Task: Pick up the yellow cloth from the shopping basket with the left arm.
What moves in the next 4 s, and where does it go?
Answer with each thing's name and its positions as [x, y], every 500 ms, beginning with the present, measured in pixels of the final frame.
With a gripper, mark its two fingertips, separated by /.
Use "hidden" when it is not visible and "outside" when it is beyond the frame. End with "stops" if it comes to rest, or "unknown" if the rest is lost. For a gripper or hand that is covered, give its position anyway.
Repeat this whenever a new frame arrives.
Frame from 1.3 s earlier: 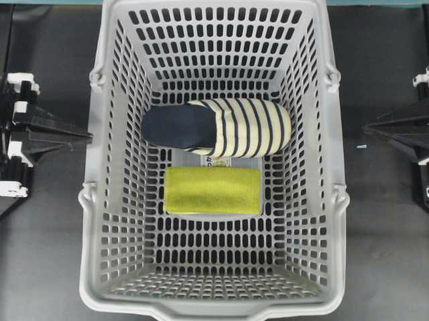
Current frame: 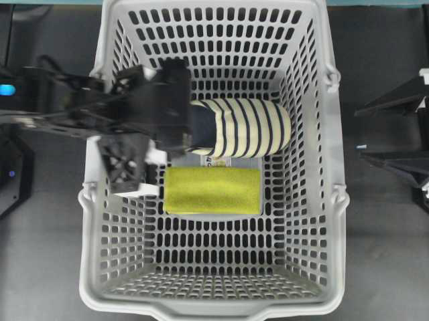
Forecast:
yellow cloth: [212, 191] [212, 191] [211, 193] [211, 192] [213, 182] [213, 166] [212, 159] [209, 159] [206, 159]
robot's left gripper: [201, 142]/[200, 157] [235, 161]/[230, 210] [232, 175]/[227, 219] [228, 194]/[226, 207] [242, 169]/[240, 185] [243, 149]/[241, 166] [241, 148]/[240, 165] [240, 149]/[239, 166] [234, 149]/[233, 166]
robot's right gripper: [374, 158]/[370, 103] [374, 158]/[370, 103] [374, 158]/[370, 103] [374, 159]/[370, 104] [382, 156]/[378, 101] stops

